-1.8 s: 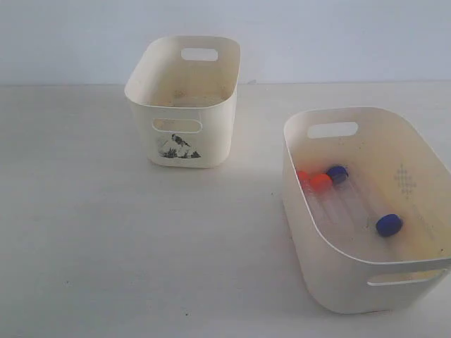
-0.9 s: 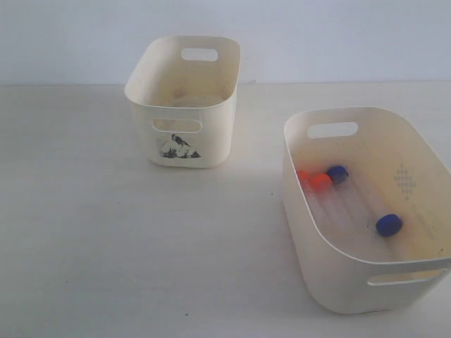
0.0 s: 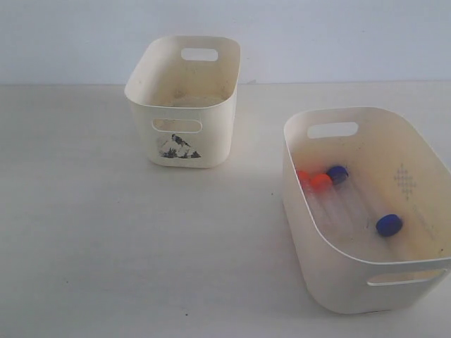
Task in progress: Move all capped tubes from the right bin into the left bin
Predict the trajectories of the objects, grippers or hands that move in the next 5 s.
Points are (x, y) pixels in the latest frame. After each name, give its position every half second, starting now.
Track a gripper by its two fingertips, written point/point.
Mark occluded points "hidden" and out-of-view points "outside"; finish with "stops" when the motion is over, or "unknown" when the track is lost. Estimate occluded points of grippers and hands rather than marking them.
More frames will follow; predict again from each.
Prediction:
robot's right gripper: outside outside outside outside (379, 30)/(380, 30) (364, 117)/(366, 117) (352, 166)/(353, 166) (340, 179)/(341, 179) (340, 188)/(342, 188) (329, 188)/(331, 188) (339, 190)/(341, 190)

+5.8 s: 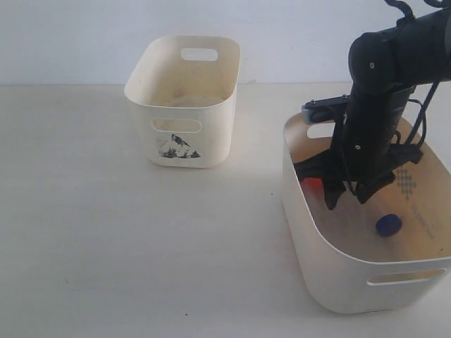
clear tube with orange cap: (333, 204) (333, 204) (335, 205) (338, 207) (340, 206) (342, 206) (280, 162) (218, 118) (178, 103) (173, 118) hidden
clear tube with blue cap: (350, 196) (350, 196) (351, 197) (355, 200) (356, 201) (358, 202) (353, 202) (349, 201) stops
robot's right gripper: (321, 197)/(350, 192) (322, 198)/(343, 195) (321, 211)/(341, 208) (321, 212)/(340, 209) (319, 219)/(341, 216) (322, 214)/(342, 211) (323, 151)/(346, 148) (207, 31)/(226, 36) (192, 24)/(194, 24) (355, 100)/(355, 100) (360, 184)/(360, 184)

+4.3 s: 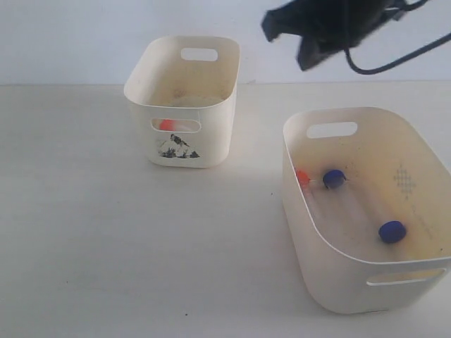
clear tube with blue cap: (346, 201) (346, 201) (346, 201) (346, 201) (346, 201) (346, 201) (346, 201) (342, 204) (366, 172) (341, 117) (244, 30)
robot's right gripper: (278, 51)/(278, 51) (365, 187)/(365, 187) (351, 181)/(351, 181) (345, 175)/(346, 175) (338, 196)/(339, 196) (329, 200)/(337, 200) (318, 194)/(351, 191) (321, 214)/(353, 210) (338, 225)/(359, 222) (320, 78)/(343, 77) (224, 12)/(243, 16)

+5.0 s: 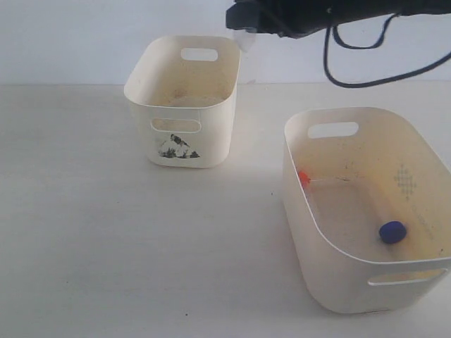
clear tube with blue cap: (244, 30) (196, 76) (206, 101) stops
robot's right gripper: (224, 12)/(243, 16) (174, 20)/(206, 26) (251, 10)/(251, 10) (388, 64)/(388, 64) (380, 189)/(381, 189) (359, 191)/(360, 191) (349, 191)/(349, 191) (346, 188)/(346, 188) (343, 206)/(343, 206) (331, 202)/(331, 202) (324, 210)/(324, 210)

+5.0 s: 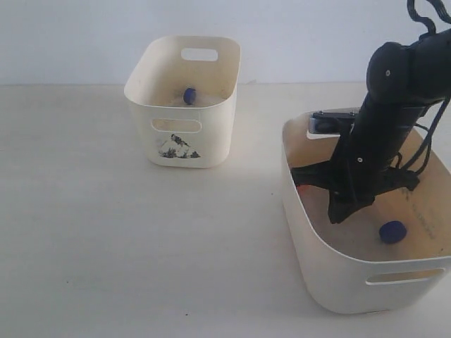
clear tube with orange cap: (309, 200) (308, 202) (308, 204) (296, 170) (278, 112) (260, 55) (239, 50) (215, 81) (191, 112) (186, 118) (186, 118)
robot's right gripper: (324, 210)/(324, 210) (303, 201)/(305, 201) (279, 204)/(322, 205) (294, 211)/(313, 212) (305, 189)/(325, 188) (257, 56)/(277, 57) (177, 9)/(196, 14) (194, 30)/(194, 30) (356, 48)/(356, 48) (366, 145)/(366, 145) (367, 171)/(367, 171)

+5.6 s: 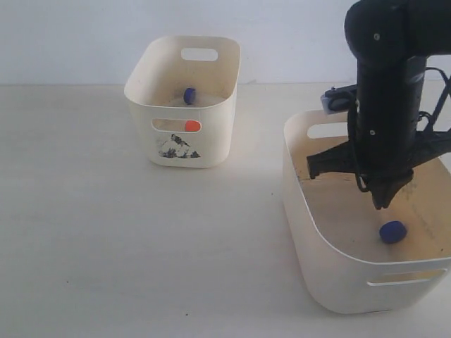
clear tube with blue cap: (379, 210) (379, 210) (379, 210) (379, 210) (379, 210) (379, 210) (379, 210) (379, 210) (378, 210) (375, 212) (371, 213)
robot's right gripper: (370, 196)/(370, 195) (363, 216)/(363, 216) (363, 218)/(363, 218) (364, 217)/(364, 217) (365, 226)/(365, 226) (356, 228)/(385, 218) (342, 229)/(390, 211) (339, 221)/(388, 204) (337, 219)/(384, 203) (349, 230)/(386, 215) (355, 235)/(380, 225)

